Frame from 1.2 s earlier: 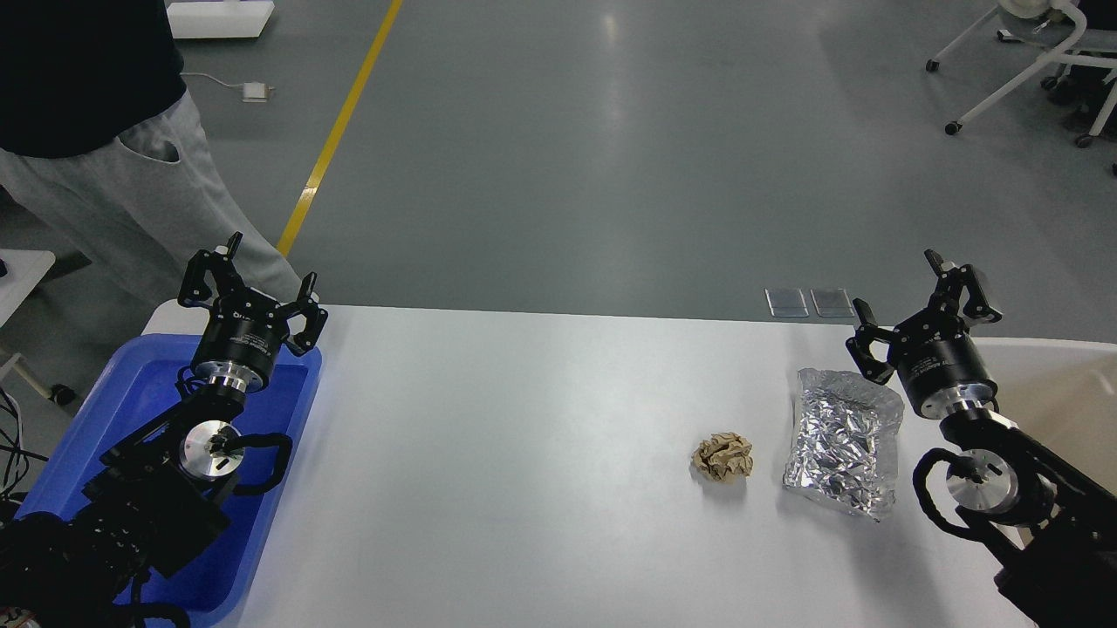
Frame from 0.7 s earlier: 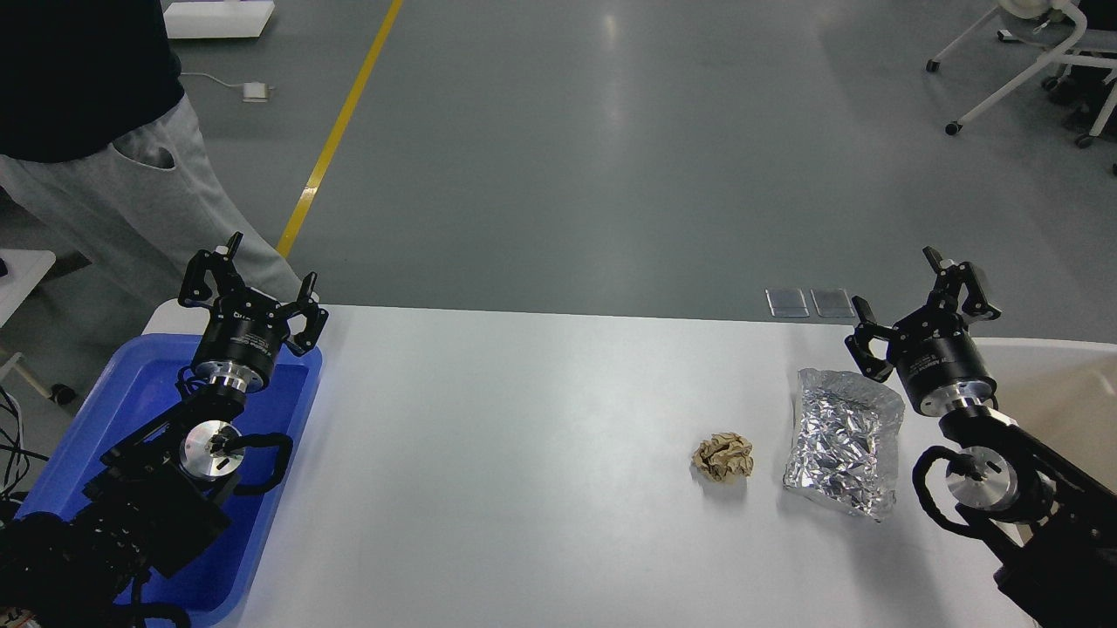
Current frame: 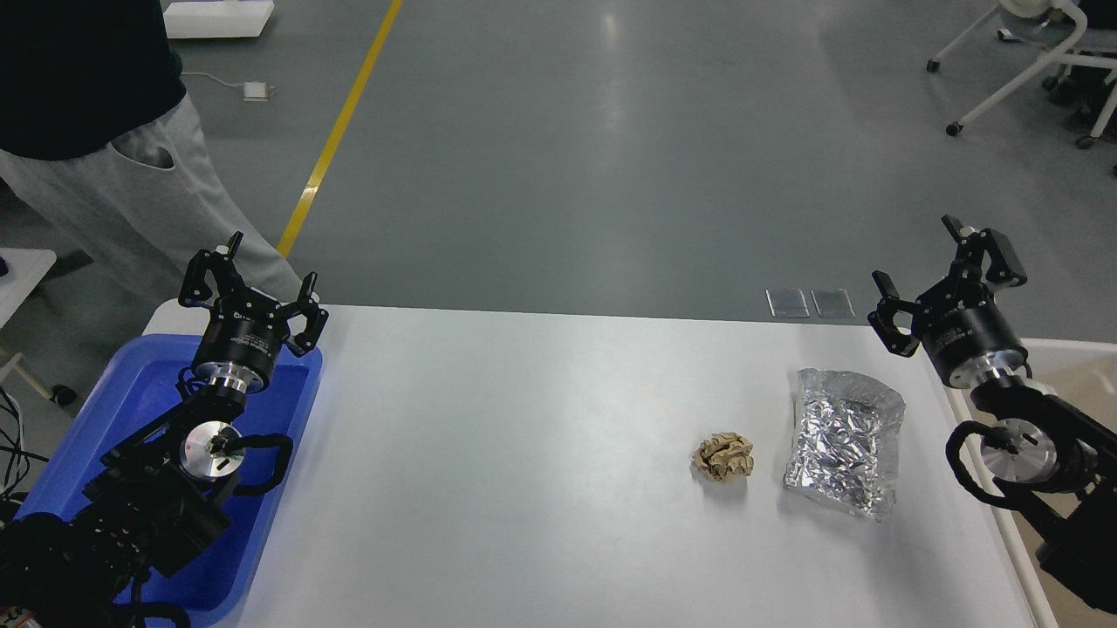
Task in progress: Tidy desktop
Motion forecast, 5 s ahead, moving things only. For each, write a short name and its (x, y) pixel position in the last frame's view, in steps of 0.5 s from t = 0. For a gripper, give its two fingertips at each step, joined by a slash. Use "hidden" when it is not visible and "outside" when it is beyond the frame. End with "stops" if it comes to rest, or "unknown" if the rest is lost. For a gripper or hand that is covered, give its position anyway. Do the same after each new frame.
crumpled aluminum foil tray: (843, 441) (843, 441) (843, 441) (843, 441) (843, 441) (843, 441) (849, 442) (857, 436) (854, 398) (855, 354) (887, 301)
robot's right gripper: (961, 216)/(894, 266) (904, 174)/(875, 243) (822, 235)/(863, 282) (802, 357)/(866, 366) (849, 416)/(914, 425) (856, 428)/(920, 444) (892, 435)/(892, 435) (883, 431)/(883, 431) (872, 389)/(872, 389) (883, 323)/(883, 323) (898, 273)/(898, 273)

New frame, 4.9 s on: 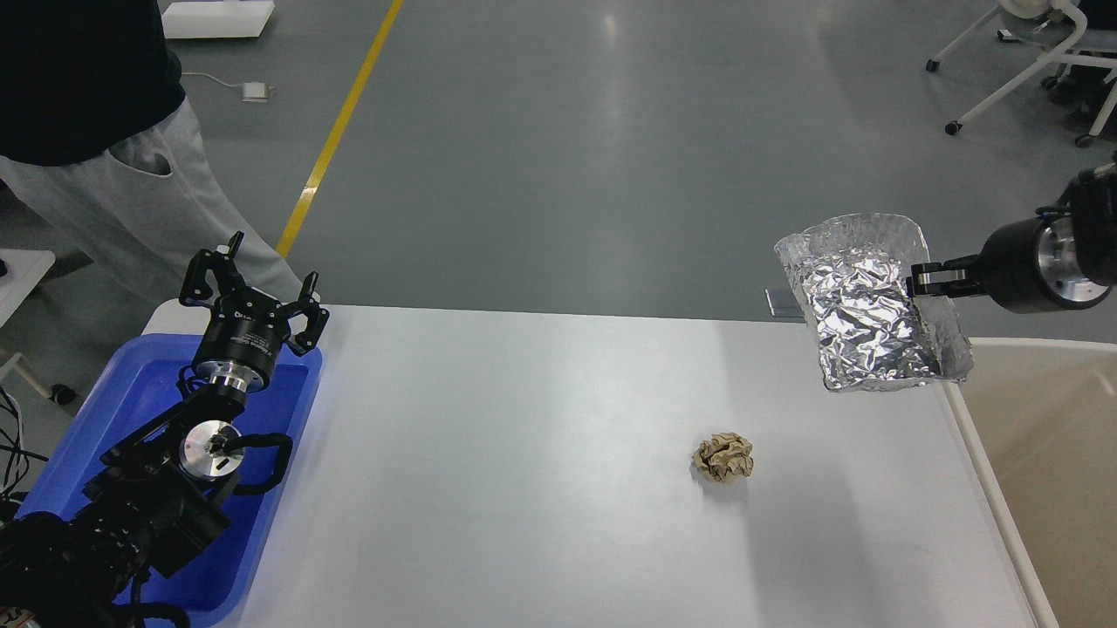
crumpled aluminum foil tray: (871, 304) (960, 292) (1067, 312) (1098, 382) (1096, 439) hidden hidden hidden hidden hidden hidden
robot's right gripper: (893, 274)/(893, 274) (986, 271)/(986, 271) outside outside outside outside outside outside outside (1045, 215)/(1011, 286) (943, 212)/(894, 274)

